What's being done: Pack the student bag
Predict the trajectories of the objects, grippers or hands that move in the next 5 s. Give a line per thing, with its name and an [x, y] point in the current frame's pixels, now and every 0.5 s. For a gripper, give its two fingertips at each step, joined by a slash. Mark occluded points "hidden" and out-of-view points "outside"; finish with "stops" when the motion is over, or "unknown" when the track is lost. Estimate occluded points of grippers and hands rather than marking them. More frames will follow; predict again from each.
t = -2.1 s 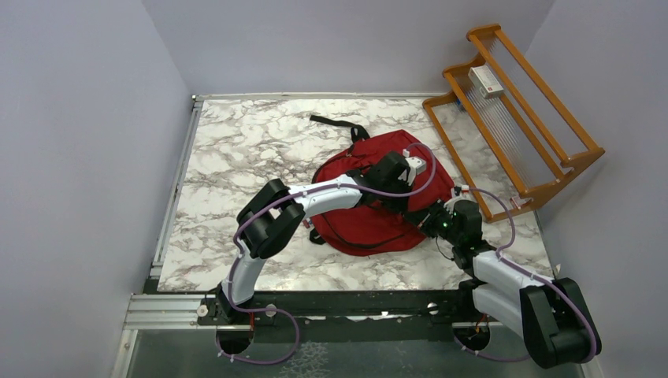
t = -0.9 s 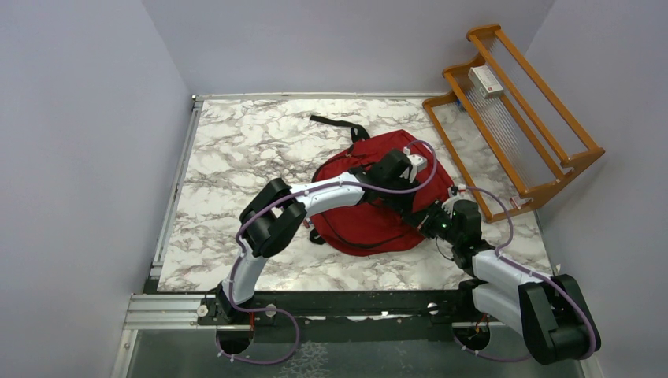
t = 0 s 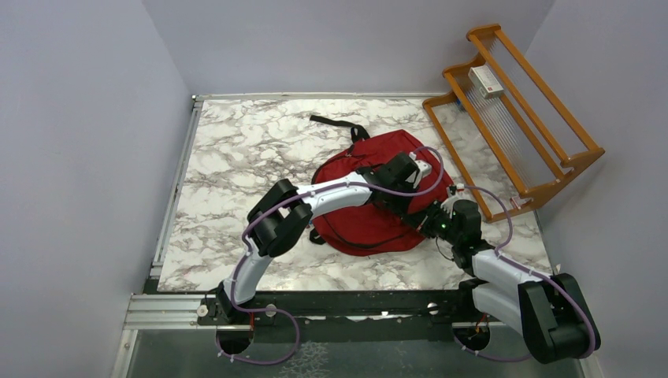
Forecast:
robot's left gripper: [403, 211]/[406, 213] [403, 212]/[403, 212] [405, 207]/[405, 207] [406, 204]/[406, 204] [408, 206]/[408, 206] [407, 202]/[407, 202] [403, 194]/[408, 200] [402, 198]/[409, 210] [405, 205]/[410, 218] stops
robot's right gripper: [402, 217]/[402, 217] [413, 204]/[414, 205] [419, 214]/[424, 218] [412, 211]/[419, 220] [407, 211]/[411, 220] [407, 215]/[407, 215] stops

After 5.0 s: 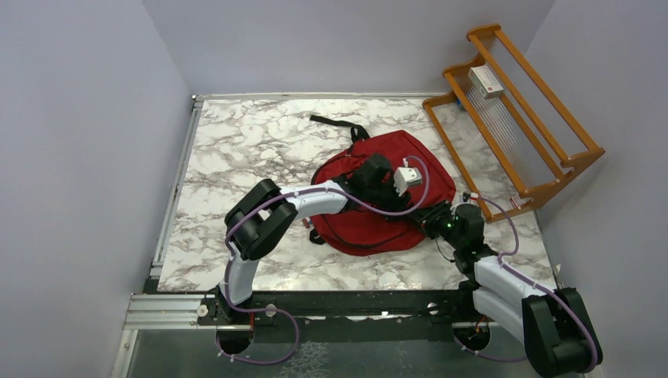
robot's right gripper: [406, 211]/[407, 213] [407, 211]/[409, 214] [411, 214]/[415, 221] [410, 216]/[414, 223] [416, 203]/[420, 210] [418, 202]/[424, 209] [413, 192]/[420, 199] [410, 192]/[413, 196] stops

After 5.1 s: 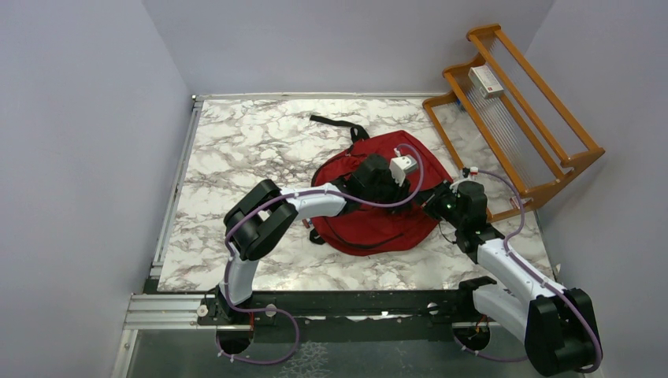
robot's left gripper: [408, 201]/[412, 205] [411, 203]/[411, 203] [409, 203]/[409, 203] [408, 203]/[408, 203] [409, 204]/[409, 204] [400, 192]/[400, 192] [377, 160]/[377, 160] [363, 150]/[364, 150] [333, 132]/[351, 137] [299, 185]/[326, 182] [325, 188]/[325, 188]
robot's right gripper: [410, 194]/[410, 194] [410, 194]/[411, 194] [421, 200]/[425, 207] [414, 209]/[418, 218] [409, 207]/[410, 212] [409, 209]/[409, 209] [412, 210]/[412, 210] [414, 210]/[414, 210] [416, 194]/[422, 199] [415, 183]/[428, 187] [392, 187]/[405, 185]

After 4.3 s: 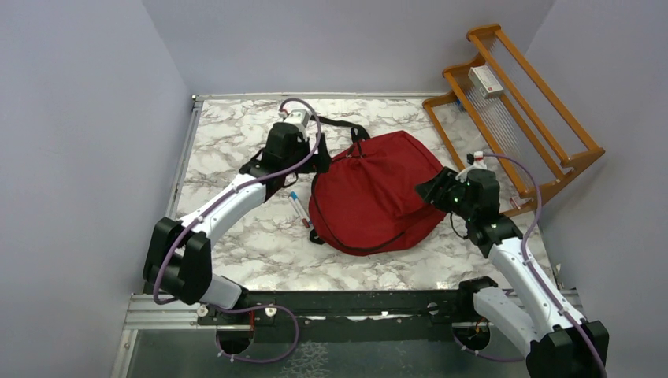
red backpack: [382, 193] [384, 192] [386, 190] [387, 189] [389, 188] [396, 185] [413, 165] [416, 165] stops
robot's left gripper: [304, 158]/[331, 159] [314, 194]/[325, 193] [334, 175]/[334, 175] [342, 162]/[342, 162] [348, 156]/[348, 156] [327, 135]/[348, 132] [302, 150]/[327, 150] [322, 179]/[349, 182] [339, 179]/[358, 182] [341, 187]/[355, 188] [335, 186]/[342, 187]
robot's right gripper: [417, 187]/[428, 192] [405, 186]/[418, 187] [349, 203]/[363, 194] [331, 200]/[344, 190] [344, 187]/[345, 187] [376, 162]/[376, 162] [418, 129]/[418, 129] [422, 136]/[422, 136] [425, 142]/[425, 142] [424, 145]/[424, 145] [423, 146]/[423, 146]

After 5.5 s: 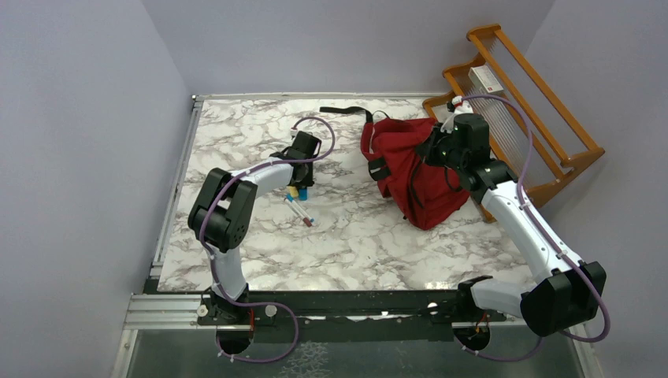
red backpack: [415, 171] [412, 173] [401, 178] [395, 182] stops
black highlighter with blue cap: [304, 186] [291, 188] [285, 168] [291, 160] [328, 159] [354, 182] [340, 199] [341, 198] [343, 191] [343, 188] [359, 175]
pink and yellow highlighter: [293, 184] [281, 186] [277, 185] [277, 185] [277, 185] hidden [277, 185] [277, 185] hidden hidden hidden
robot's left gripper: [299, 183]/[306, 183] [284, 191]/[291, 191] [280, 159]/[287, 159] [283, 153]/[290, 153] [332, 146]/[339, 147] [353, 177]/[359, 178] [340, 192]/[346, 194] [340, 191]/[346, 193] [340, 187]/[346, 188] [343, 183]/[349, 184] [355, 170]/[362, 171]
robot's right gripper: [420, 148]/[420, 148] [400, 156]/[400, 156] [350, 189]/[351, 189] [352, 180]/[360, 175] [396, 169]/[407, 167] [403, 177]/[414, 175] [386, 185]/[402, 179] [399, 180]/[402, 178] [405, 169]/[405, 169] [403, 172]/[404, 172] [411, 157]/[411, 157]

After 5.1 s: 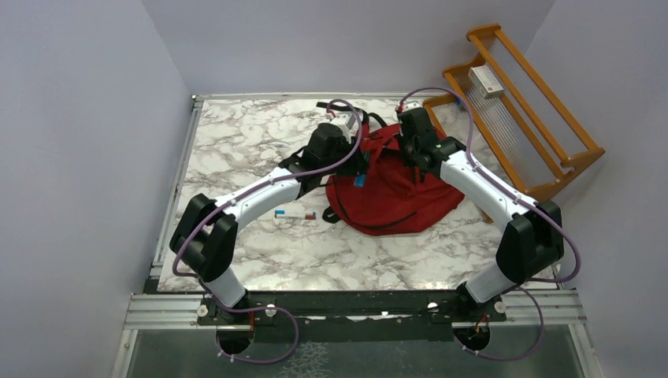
black highlighter with blue cap: [364, 171] [392, 166] [400, 167] hidden hidden hidden hidden hidden hidden hidden hidden
robot's left gripper: [362, 165]/[369, 165] [389, 160]/[395, 159] [397, 164]/[402, 160] [401, 156]/[406, 153] [406, 158]/[415, 152] [393, 161]/[404, 156] [349, 156]/[362, 154] [263, 170]/[281, 165] [266, 178]/[284, 176] [270, 180]/[282, 179] [274, 180]/[278, 180]
robot's right gripper: [411, 155]/[411, 155] [412, 154]/[412, 154] [408, 153]/[408, 153] [407, 159]/[407, 159] [407, 161]/[407, 161] [408, 162]/[408, 162] [409, 162]/[409, 162] [409, 162]/[409, 162] [406, 166]/[406, 166] stops

